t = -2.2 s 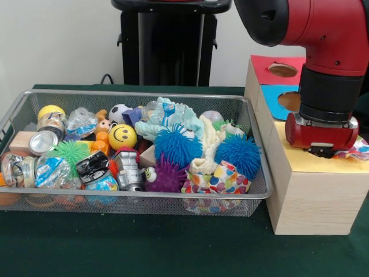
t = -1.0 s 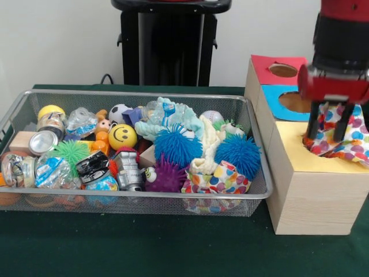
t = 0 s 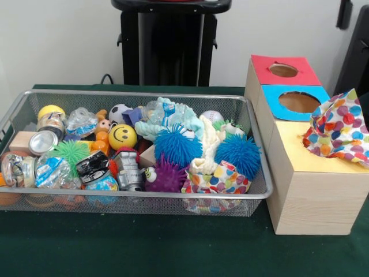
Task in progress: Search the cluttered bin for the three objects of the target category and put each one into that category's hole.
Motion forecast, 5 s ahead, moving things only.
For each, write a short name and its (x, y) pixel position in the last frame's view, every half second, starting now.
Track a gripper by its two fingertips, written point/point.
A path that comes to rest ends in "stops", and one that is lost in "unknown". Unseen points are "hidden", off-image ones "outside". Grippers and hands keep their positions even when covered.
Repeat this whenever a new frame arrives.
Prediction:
gripper: outside/(342, 24) outside outside (277, 2)/(243, 1) (271, 61)/(239, 59) (262, 91)/(232, 89) (250, 104)/(221, 102) (235, 120)/(208, 118) (232, 142)/(205, 140) (232, 155)/(207, 154) (241, 164)/(217, 163)

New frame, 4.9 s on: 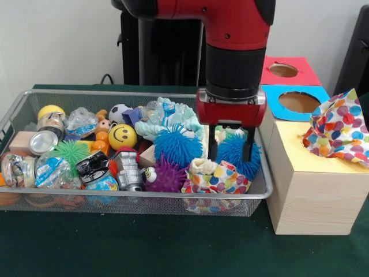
gripper: (238, 162)/(214, 161) (247, 171)/(224, 171) (238, 178)/(216, 178) (226, 179)/(203, 178) (228, 177)/(205, 176) (237, 176)/(214, 175) (239, 180)/(216, 179) (243, 192)/(222, 192) (243, 193)/(222, 193) (243, 193)/(222, 193) (238, 192)/(225, 192)

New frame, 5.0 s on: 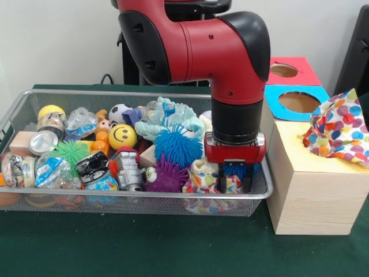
polka-dot paper napkin: (214, 193) (216, 193) (217, 192) (226, 158) (239, 118) (259, 104) (281, 94) (318, 81) (328, 79) (324, 84) (319, 93)
gripper: (243, 193)/(222, 193) (227, 192)/(227, 192) (226, 189)/(226, 189) (234, 148)/(234, 148) (249, 95)/(249, 95) (263, 84)/(263, 84) (283, 74)/(283, 74) (324, 57)/(324, 57) (339, 53)/(339, 53) (331, 60)/(331, 60) (323, 73)/(323, 73)

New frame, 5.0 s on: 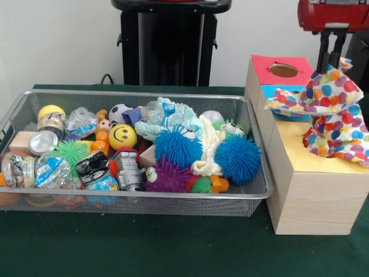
polka-dot paper napkin: (338, 129) (338, 129) (338, 129) (338, 129) (338, 130) (338, 134) (339, 140) (337, 146) stops
polka-dot paper napkin: (319, 93) (323, 91) (343, 78) (333, 89) (320, 100) (323, 104) (331, 109) (332, 118) (319, 129) (313, 133) (316, 133)
gripper: (323, 72)/(323, 72) (329, 73)/(329, 73) (354, 56)/(354, 56) (343, 71)/(343, 71) (318, 98)/(318, 98) (313, 109)/(313, 109) (333, 112)/(333, 112) (344, 115)/(344, 115) (304, 137)/(304, 137) (295, 145)/(295, 145) (298, 145)/(298, 145)

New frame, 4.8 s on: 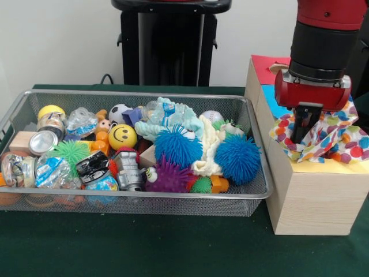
polka-dot paper napkin: (315, 133) (319, 132) (319, 124) (325, 115) (332, 113) (329, 117) (324, 120) (322, 126) (325, 127) (326, 133) (325, 135)
gripper: (297, 146)/(297, 146) (303, 143)/(303, 143) (313, 116)/(313, 116) (332, 88)/(332, 88) (341, 92)/(341, 92) (331, 106)/(331, 106) (323, 119)/(323, 119) (319, 130)/(319, 130) (323, 136)/(323, 136) (324, 147)/(324, 147) (319, 152)/(319, 152)

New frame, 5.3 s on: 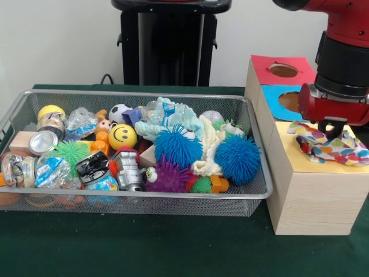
polka-dot paper napkin: (333, 151) (332, 150) (331, 150) (327, 153) (326, 155) (325, 156) (325, 156) (325, 156) (324, 155) (325, 150) (327, 147)
polka-dot paper napkin: (324, 136) (323, 141) (323, 145) (321, 150) (320, 153) (320, 154) (319, 154) (319, 154) (319, 152) (318, 147) (319, 144)
gripper: (317, 157)/(317, 157) (315, 167)/(315, 167) (314, 171)/(314, 171) (313, 181)/(313, 181) (313, 184)/(313, 184) (313, 184)/(313, 184) (313, 184)/(313, 184) (312, 183)/(312, 183) (311, 182)/(311, 182) (312, 174)/(310, 174) (323, 142)/(318, 142)

